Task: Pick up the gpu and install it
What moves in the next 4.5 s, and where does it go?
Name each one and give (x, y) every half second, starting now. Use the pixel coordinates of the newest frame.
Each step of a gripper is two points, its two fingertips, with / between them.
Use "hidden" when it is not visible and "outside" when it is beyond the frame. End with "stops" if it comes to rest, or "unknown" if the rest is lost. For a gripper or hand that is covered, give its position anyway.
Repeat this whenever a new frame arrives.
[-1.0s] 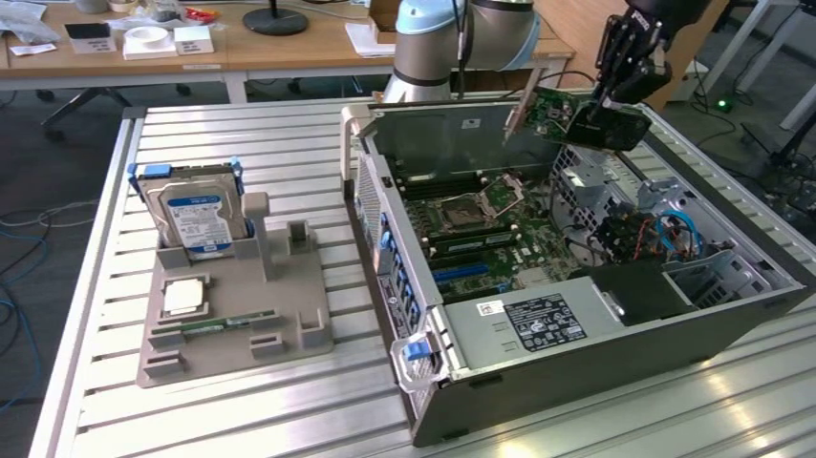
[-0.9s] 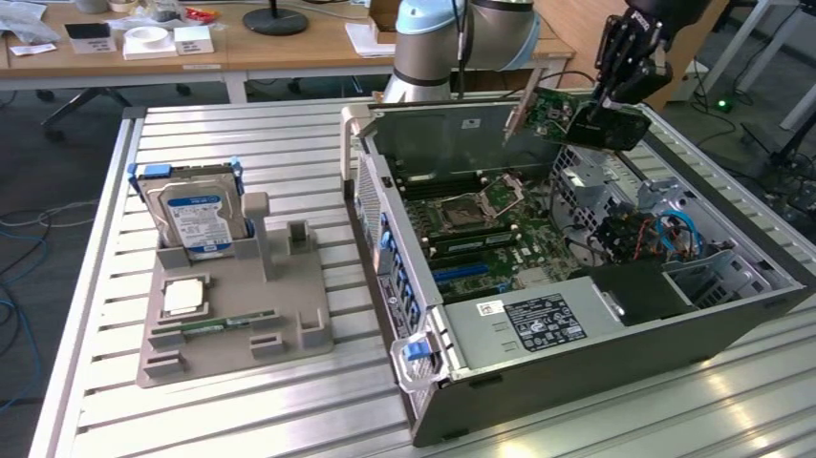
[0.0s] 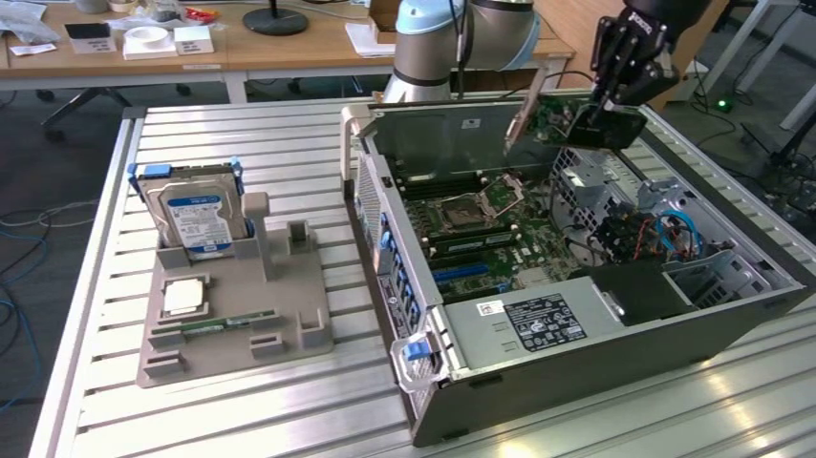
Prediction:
green graphics card: (576, 120) (576, 121) (576, 123) (576, 125) (576, 128) (576, 129) (576, 131) (573, 131) (564, 133) (557, 133)
gripper: (592, 115)/(597, 123) (591, 116)/(597, 124) (591, 117)/(598, 125) (591, 119)/(598, 127) (592, 122)/(599, 130) (591, 124)/(598, 132) (590, 125)/(597, 133) (586, 125)/(594, 133) (575, 126)/(583, 135) (570, 127)/(577, 135)

